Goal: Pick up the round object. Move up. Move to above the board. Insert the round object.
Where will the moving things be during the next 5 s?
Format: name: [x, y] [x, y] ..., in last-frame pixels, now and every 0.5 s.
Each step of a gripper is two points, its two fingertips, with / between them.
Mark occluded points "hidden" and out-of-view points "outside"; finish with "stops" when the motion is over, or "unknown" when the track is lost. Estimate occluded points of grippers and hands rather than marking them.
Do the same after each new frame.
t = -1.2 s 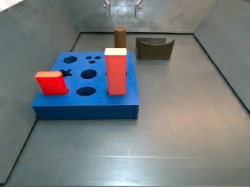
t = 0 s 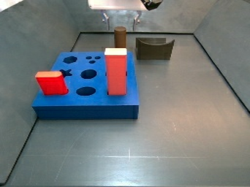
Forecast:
brown cylinder: [120, 42] [119, 42] [117, 42] [118, 42] [117, 42] [120, 29] [122, 14] [120, 6] [118, 3] [116, 2] [115, 2]
gripper: [133, 31]/[111, 31] [130, 38]/[107, 38] [123, 40]/[113, 40] [124, 40]/[113, 40] [123, 40]/[113, 40] [127, 27]/[116, 28] [129, 7]/[117, 8] outside outside outside outside

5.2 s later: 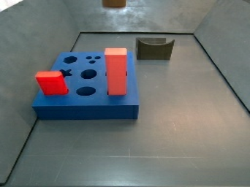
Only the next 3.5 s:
brown cylinder: [114, 2] [105, 15] [91, 37] [88, 52] [88, 55] [84, 56] [85, 59] [85, 65]
gripper: outside [117, 6]/[97, 4] [100, 34]/[84, 32] [97, 50]/[82, 48] [98, 53]/[83, 52] [93, 54]/[78, 53] [95, 57]/[80, 57] [94, 65]/[80, 65]

